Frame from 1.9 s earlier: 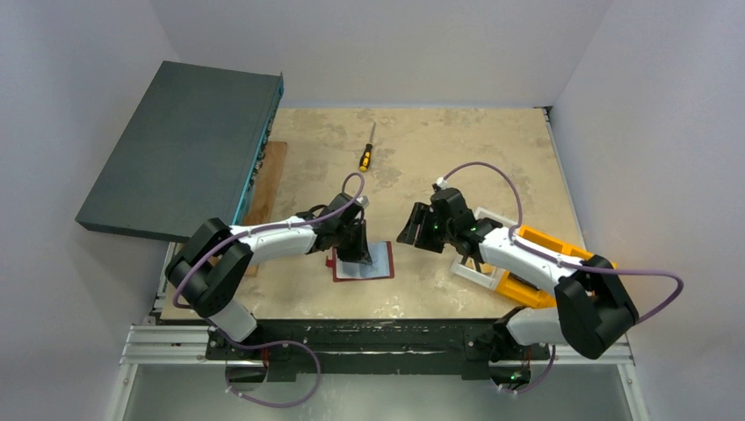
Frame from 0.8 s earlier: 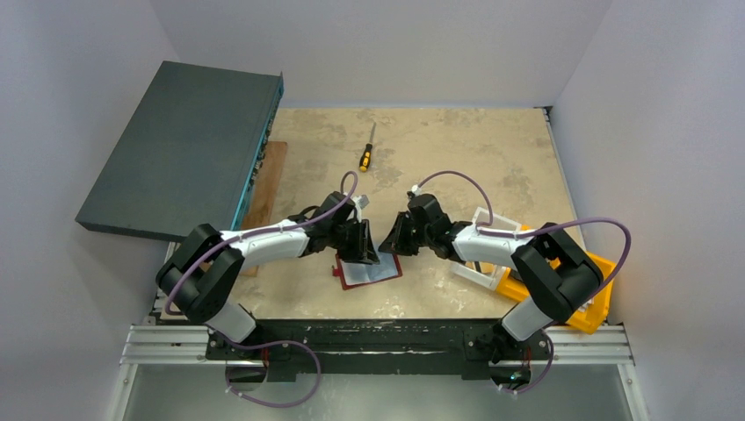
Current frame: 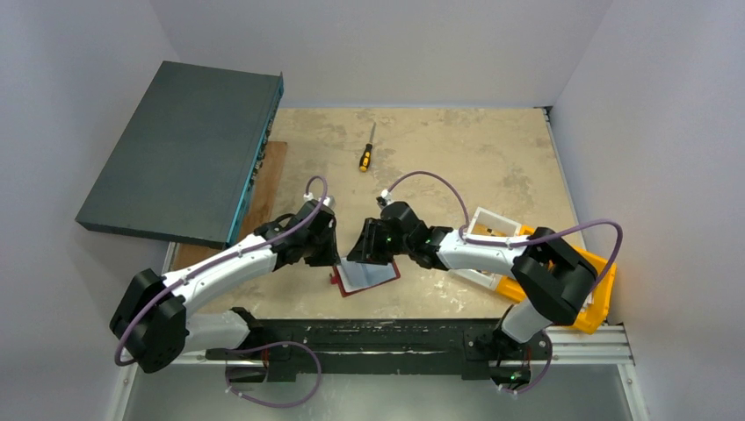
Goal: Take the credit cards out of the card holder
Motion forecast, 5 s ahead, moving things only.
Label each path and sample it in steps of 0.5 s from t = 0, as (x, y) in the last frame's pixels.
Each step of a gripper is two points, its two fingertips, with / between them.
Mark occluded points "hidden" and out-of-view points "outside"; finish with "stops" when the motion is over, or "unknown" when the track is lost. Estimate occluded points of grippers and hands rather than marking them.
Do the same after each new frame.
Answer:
robot's left gripper: (335, 261)/(339, 261) (329, 262)/(333, 261) (340, 259)/(346, 259) (370, 256)/(386, 261) (370, 263)/(388, 272) (375, 266)/(376, 266) (376, 265)/(377, 266) (375, 272)/(376, 272) (362, 266)/(370, 269) (332, 263)/(342, 265) (330, 264)/(341, 267)
robot's right gripper: (348, 258)/(356, 259) (337, 271)/(347, 273) (347, 241)/(358, 245) (404, 241)/(415, 248) (410, 241)/(421, 248) (408, 244)/(420, 250) (381, 253)/(393, 257) (378, 254)/(383, 256) (374, 255)/(376, 255) (347, 262)/(356, 264) (339, 268)/(351, 271)

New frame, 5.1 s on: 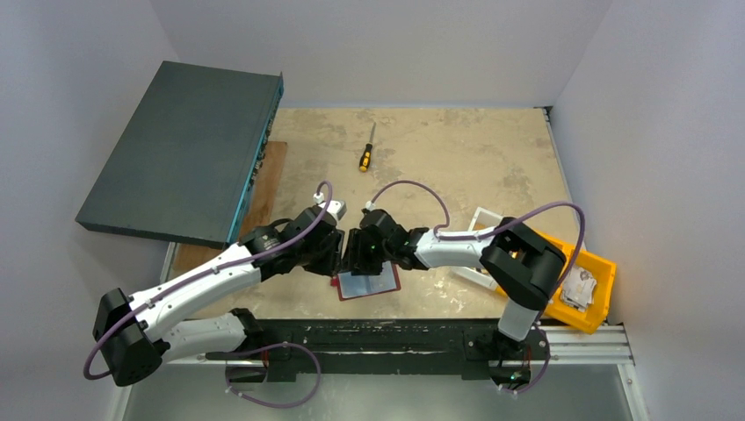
robot's left gripper: (330, 264)/(341, 267) (358, 262)/(367, 263) (363, 270)/(367, 269) (374, 270)/(379, 269) (380, 270)/(385, 268) (376, 271)/(381, 269) (372, 272)/(376, 270) (372, 273)/(372, 272) (370, 272)/(371, 272) (366, 272)/(367, 272) (359, 274)/(360, 274)
robot's right gripper: (339, 269)/(351, 271) (374, 240)/(384, 244) (389, 265)/(391, 265) stops

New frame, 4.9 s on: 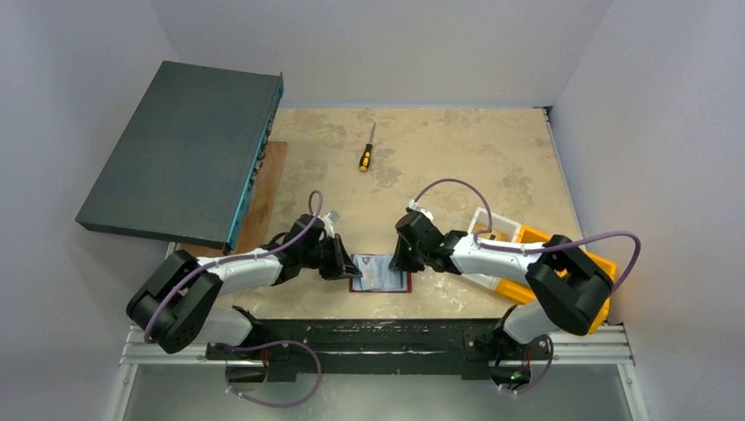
white credit card: (371, 272) (366, 267) (367, 241) (374, 234) (378, 232) (404, 219) (438, 214) hidden hidden hidden hidden
robot's left gripper: (360, 273)/(361, 273) (359, 270)/(359, 270) (357, 244)/(358, 244) (364, 233)/(365, 233) (365, 235)/(366, 234) (351, 244)/(363, 238) (347, 249)/(362, 247) (349, 255)/(366, 254) (352, 255)/(369, 255) (351, 260)/(368, 261) (352, 260)/(368, 261)
robot's right gripper: (392, 265)/(393, 265) (387, 250)/(400, 251) (378, 229)/(396, 231) (371, 228)/(381, 226) (371, 233)/(371, 233) (383, 223)/(384, 223) (447, 209)/(448, 210) (514, 243)/(515, 244) (554, 249)/(555, 250) (577, 258)/(578, 259) (595, 271)/(596, 272)

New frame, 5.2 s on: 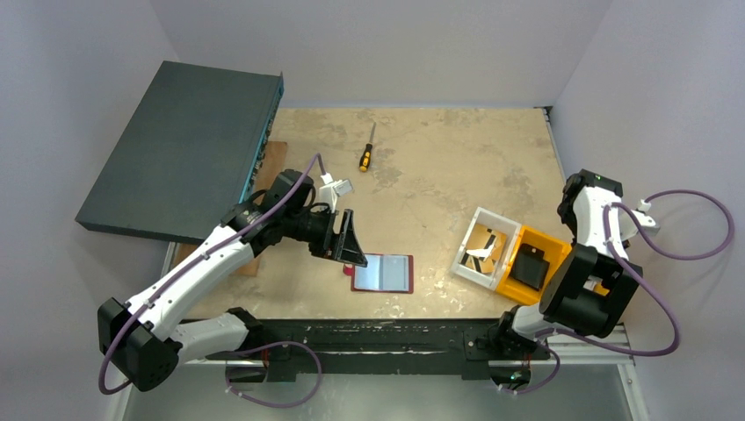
robot's left gripper: (351, 260)/(367, 263) (350, 260)/(365, 263) (349, 259)/(365, 262) (343, 265)/(365, 268) (369, 261)/(395, 269) (383, 262)/(405, 273) (387, 270)/(403, 279) (390, 274)/(398, 278) (377, 268)/(378, 269) (376, 264)/(377, 264) (373, 274)/(374, 274)
robot's right gripper: (599, 275)/(600, 277) (595, 269)/(603, 284) (572, 251)/(585, 270) (513, 226)/(534, 245) (455, 196)/(486, 213) (438, 189)/(465, 203) (437, 198)/(464, 213) (436, 202)/(462, 216) (434, 210)/(459, 224) (420, 220)/(444, 231) (385, 245)/(405, 250)

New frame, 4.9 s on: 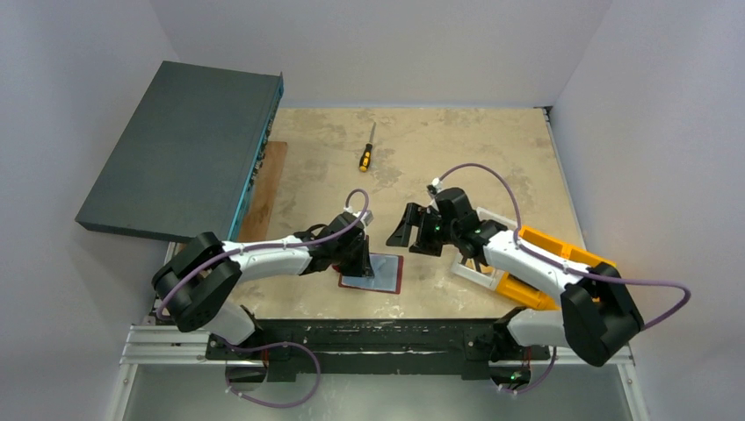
robot's left gripper: (373, 274)/(373, 274) (374, 270)/(374, 270) (368, 271)/(372, 271) (350, 266)/(358, 267) (341, 265)/(349, 266) (352, 262)/(362, 264) (374, 268)/(389, 274) (379, 273)/(393, 281) (386, 273)/(391, 276) (377, 272)/(378, 273) (379, 273)/(379, 273)
robot's right gripper: (388, 242)/(409, 248) (370, 253)/(389, 258) (367, 250)/(381, 254) (361, 248)/(374, 252) (346, 260)/(359, 263) (359, 230)/(373, 235) (418, 222)/(432, 231) (421, 227)/(435, 235) (421, 228)/(435, 236) (406, 238)/(420, 244) (383, 251)/(396, 256)

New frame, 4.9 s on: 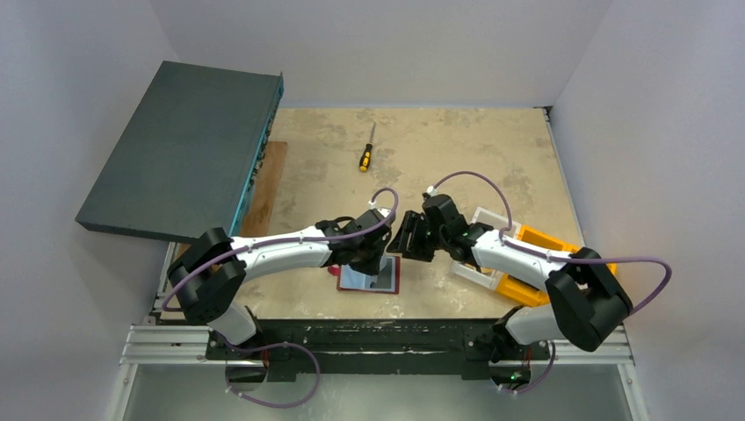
robot's left gripper: (378, 271)/(378, 271) (379, 272)/(380, 273) (370, 267)/(379, 270) (345, 258)/(356, 261) (340, 262)/(353, 265) (361, 262)/(371, 262) (372, 272)/(381, 270) (372, 272)/(380, 270) (373, 274)/(381, 272) (373, 274)/(379, 272) (370, 274)/(374, 273)
robot's right gripper: (388, 248)/(402, 254) (380, 254)/(385, 256) (379, 254)/(380, 254) (356, 259)/(362, 260) (345, 261)/(356, 263) (376, 244)/(387, 247) (396, 258)/(400, 258) (394, 269)/(397, 269) (394, 273)/(396, 273) (389, 276)/(391, 276) (387, 275)/(389, 275)

